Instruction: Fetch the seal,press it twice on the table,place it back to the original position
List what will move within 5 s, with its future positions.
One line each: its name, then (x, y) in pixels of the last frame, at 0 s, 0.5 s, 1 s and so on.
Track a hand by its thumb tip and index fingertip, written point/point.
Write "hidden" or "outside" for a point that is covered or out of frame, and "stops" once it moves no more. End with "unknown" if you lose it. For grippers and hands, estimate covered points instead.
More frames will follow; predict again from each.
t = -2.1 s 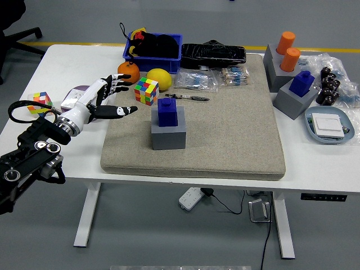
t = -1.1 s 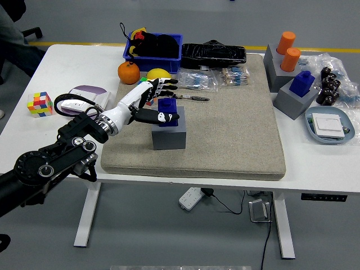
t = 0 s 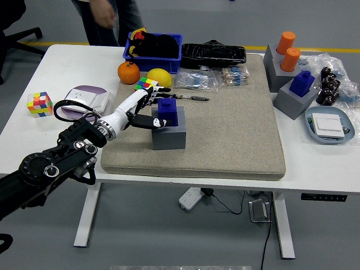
blue block seal: (168, 113) (168, 112) (168, 111) (168, 107) (150, 96) (120, 96) (113, 116) (116, 127) (119, 133) (119, 134) (121, 120)
black and white robot hand: (172, 122)/(170, 90) (169, 119)/(168, 89) (170, 116)/(170, 89) (169, 110)/(169, 86) (152, 98)/(149, 76) (123, 99)/(117, 78) (116, 118)/(108, 99) (119, 129)/(111, 110) (123, 136)/(115, 118) (123, 139)/(114, 120) (126, 126)/(116, 106)

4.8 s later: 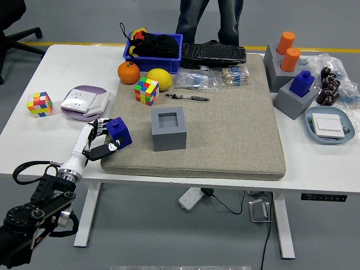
blue block seal: (119, 133) (126, 101) (146, 96) (167, 106) (170, 110) (169, 111) (169, 111) (169, 111) stops
black and white robot hand: (123, 139)/(114, 120) (130, 107)/(118, 86) (149, 103)/(139, 80) (169, 112)/(163, 89) (173, 117)/(169, 93) (172, 117)/(169, 94) (171, 117)/(169, 94) (171, 118)/(169, 95) (171, 119)/(170, 95) (172, 120)/(172, 96) (172, 122)/(172, 94)

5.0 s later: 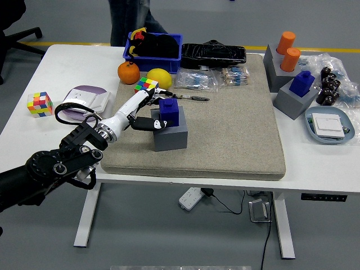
black and white robot hand: (172, 122)/(172, 94) (171, 125)/(171, 91) (171, 111)/(161, 76) (134, 88)/(120, 61) (105, 75)/(88, 53) (91, 72)/(72, 52) (88, 67)/(68, 47) (89, 66)/(68, 46) (92, 66)/(72, 46) (95, 67)/(75, 46) (95, 68)/(76, 46)

